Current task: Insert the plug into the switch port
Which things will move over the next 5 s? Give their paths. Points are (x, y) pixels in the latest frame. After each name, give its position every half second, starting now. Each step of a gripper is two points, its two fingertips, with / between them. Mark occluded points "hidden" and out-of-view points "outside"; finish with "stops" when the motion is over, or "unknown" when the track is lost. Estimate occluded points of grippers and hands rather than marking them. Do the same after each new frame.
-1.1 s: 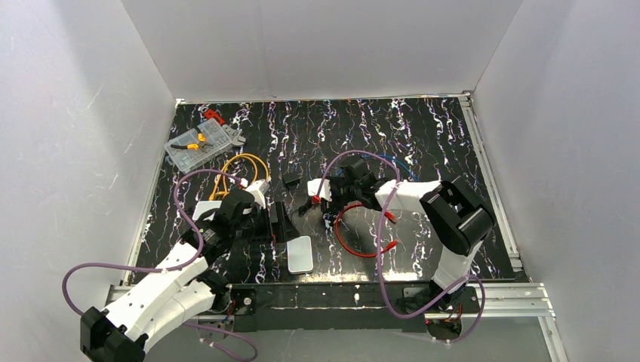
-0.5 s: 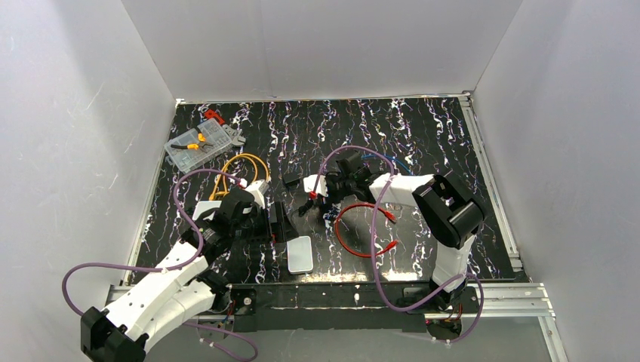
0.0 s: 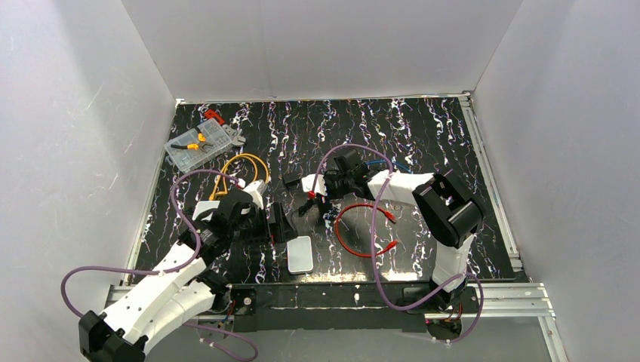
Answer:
blue network cable: (378, 165) (387, 206) (379, 237) (368, 259) (358, 264) (348, 262) (338, 261) (338, 262) (335, 265) (336, 264) (339, 259)
robot's left gripper: (274, 236)/(297, 235) (269, 227)/(292, 228) (266, 211)/(288, 220) (278, 218)/(289, 243) (284, 231)/(282, 270) (286, 232)/(282, 273) (290, 238)/(285, 267) (290, 244)/(286, 262) (290, 249)/(290, 250) stops
robot's right gripper: (318, 192)/(318, 192) (322, 186)/(322, 186) (323, 204)/(323, 203) (324, 225)/(324, 225) (314, 250)/(314, 249) (303, 253)/(303, 253) (298, 252)/(298, 252) (295, 253)/(295, 253) (296, 256)/(295, 255) (297, 250)/(290, 245) (308, 221)/(308, 201)

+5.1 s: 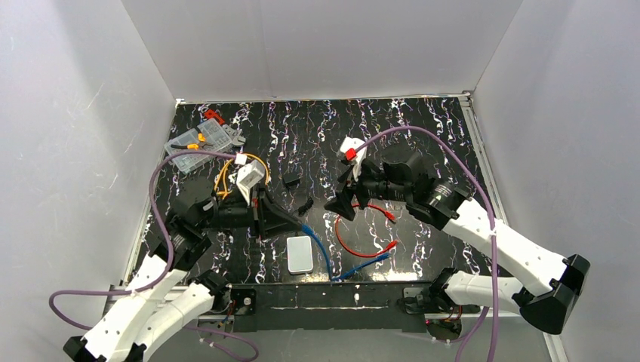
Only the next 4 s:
blue network cable: (340, 258) (347, 244) (355, 230) (362, 215) (354, 223) (349, 233) (350, 237) stops
robot's left gripper: (302, 225)/(302, 225) (319, 193)/(319, 193) (334, 153)/(334, 153) (338, 168)/(338, 168) (319, 183)/(319, 183) (311, 200)/(311, 200) (309, 207)/(309, 207) stops
robot's right gripper: (324, 204)/(337, 180) (351, 188)/(373, 167) (369, 182)/(395, 163) (369, 194)/(391, 173) (351, 220)/(362, 195) (331, 224)/(336, 200) (320, 219)/(324, 202) (312, 219)/(316, 207) (313, 214)/(313, 213)

